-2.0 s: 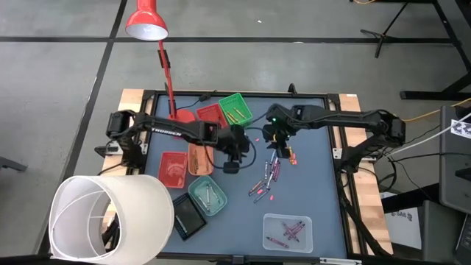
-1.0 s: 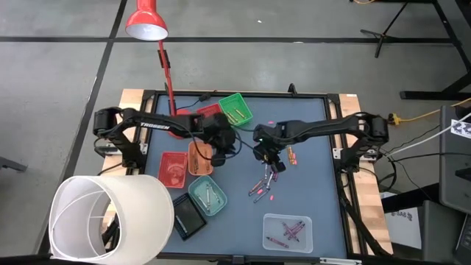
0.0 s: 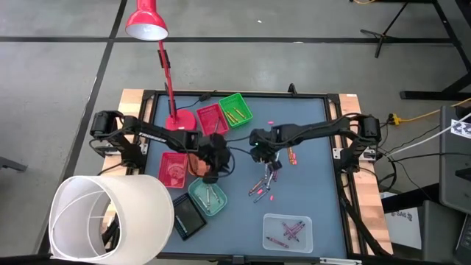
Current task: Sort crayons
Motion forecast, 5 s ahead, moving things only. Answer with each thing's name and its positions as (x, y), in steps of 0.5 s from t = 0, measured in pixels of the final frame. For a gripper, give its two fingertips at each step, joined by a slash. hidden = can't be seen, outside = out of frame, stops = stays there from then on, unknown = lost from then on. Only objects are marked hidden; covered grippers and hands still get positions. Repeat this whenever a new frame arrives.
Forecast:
gray crayon: (266, 170) (266, 170) (266, 170) (266, 170) (266, 170) (266, 172) (261, 172) (252, 166) (242, 161) (239, 160) (238, 160)
peach crayon: (256, 186) (256, 186) (256, 186) (256, 186) (256, 186) (256, 186) (246, 184) (236, 182) (226, 179) (222, 180) (221, 180)
robot's left gripper: (230, 170)/(229, 172) (228, 176)/(227, 179) (225, 182)/(224, 185) (225, 183)/(224, 185) (225, 183)/(224, 185) (225, 182)/(224, 185) (226, 178)/(226, 180) (230, 170)/(230, 173) (232, 162)/(232, 165) stops
robot's right gripper: (260, 158)/(258, 153) (265, 161)/(262, 156) (267, 166)/(263, 162) (267, 167)/(263, 162) (270, 167)/(266, 163) (270, 167)/(266, 163) (268, 165)/(267, 164) (260, 163)/(260, 162) (247, 160)/(247, 159) (244, 161)/(244, 160) (241, 161)/(241, 160)

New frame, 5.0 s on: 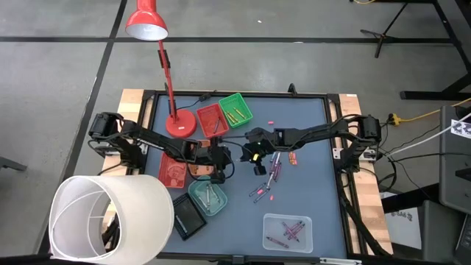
gray crayon: (238, 160) (238, 160) (235, 162) hidden hidden (200, 197) (200, 199) (199, 202) stops
robot's left gripper: (232, 159)/(232, 162) (232, 161)/(232, 161) (232, 165)/(232, 166) (223, 180)/(222, 180) (205, 189)/(205, 189) (201, 195)/(201, 196) (200, 192)/(200, 193) (198, 186)/(198, 190) (200, 182)/(200, 186) stops
robot's right gripper: (241, 161)/(241, 160) (241, 161)/(241, 160) (242, 164)/(240, 158) (246, 164)/(244, 157) (246, 164)/(245, 157) (246, 164)/(245, 157) (246, 164)/(244, 157) (244, 164)/(243, 157) (234, 161)/(232, 154) (229, 160)/(227, 152) (220, 160)/(218, 152)

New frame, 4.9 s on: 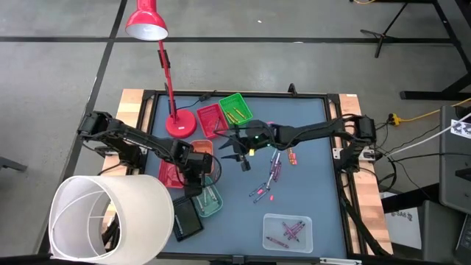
peach crayon: (218, 177) (218, 177) (218, 177) (218, 177) (218, 178) (220, 180) (221, 182) (220, 182) (221, 181) (226, 177) (229, 166)
robot's left gripper: (199, 182)/(200, 187) (201, 183)/(201, 187) (201, 183)/(202, 187) (202, 183)/(202, 187) (202, 183)/(203, 187) (202, 183)/(203, 187) (202, 183)/(203, 187) (202, 183)/(203, 187) (202, 183)/(203, 187) (204, 183)/(204, 188) (210, 184)/(210, 188)
robot's right gripper: (221, 157)/(219, 149) (219, 165)/(216, 158) (220, 170)/(218, 164) (223, 174)/(220, 167) (225, 176)/(221, 170) (223, 177)/(219, 171) (224, 181)/(220, 174) (224, 180)/(222, 178) (224, 179)/(224, 178) (232, 177)/(231, 176) (237, 164)/(237, 163)

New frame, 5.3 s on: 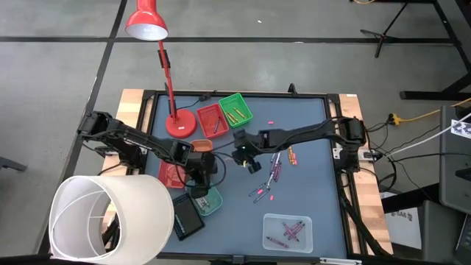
peach crayon: (227, 159) (214, 150) (206, 148) (205, 149) (205, 151) (206, 155) stops
robot's left gripper: (211, 184)/(211, 188) (214, 184)/(214, 189) (215, 184)/(215, 189) (215, 184)/(215, 189) (216, 184)/(215, 188) (227, 174)/(227, 179) (239, 163)/(239, 169) (254, 153)/(254, 158) stops
robot's right gripper: (237, 155)/(236, 154) (225, 150)/(225, 149) (215, 156)/(214, 155) (213, 157)/(212, 154) (216, 154)/(215, 149) (237, 151)/(236, 146) (260, 146)/(259, 141) (278, 146)/(278, 141) (278, 152)/(277, 147) stops

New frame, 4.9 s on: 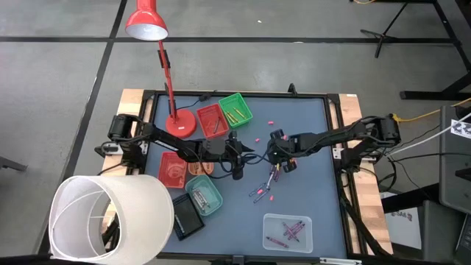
light blue crayon: (272, 158) (272, 158) (272, 158) (272, 158) (263, 157) (249, 155) (244, 155) (244, 155) (243, 155) (241, 158) (227, 174)
robot's left gripper: (256, 152)/(257, 157) (256, 151)/(257, 157) (256, 151)/(257, 156) (256, 151)/(257, 156) (248, 152)/(248, 158) (240, 155)/(241, 160) (240, 155)/(241, 160) (242, 154)/(243, 159) (242, 156)/(242, 156) (242, 157)/(243, 157) (231, 169)/(231, 170)
robot's right gripper: (276, 153)/(274, 149) (276, 154)/(274, 150) (275, 151)/(275, 151) (274, 152)/(274, 152) (268, 151)/(268, 150) (254, 154)/(253, 153) (246, 155)/(246, 154) (245, 154)/(245, 154) (245, 155)/(245, 154) (246, 157)/(244, 151) (250, 159)/(248, 153)

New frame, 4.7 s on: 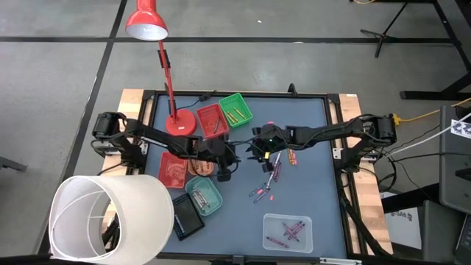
light blue crayon: (240, 160) (218, 183) (191, 211) (183, 216) stops
robot's left gripper: (241, 160)/(241, 161) (218, 181)/(218, 182) (190, 206)/(190, 207) (182, 211)/(182, 212) (183, 202)/(184, 206) (197, 196)/(198, 201) (219, 173)/(220, 178) (225, 156)/(226, 161) (225, 153)/(227, 158) stops
robot's right gripper: (247, 158)/(246, 151) (250, 159)/(249, 153) (251, 160)/(249, 153) (251, 160)/(249, 153) (253, 154)/(252, 148) (269, 156)/(268, 150) (271, 164)/(269, 158) (274, 166)/(270, 161) (274, 161)/(271, 156) stops

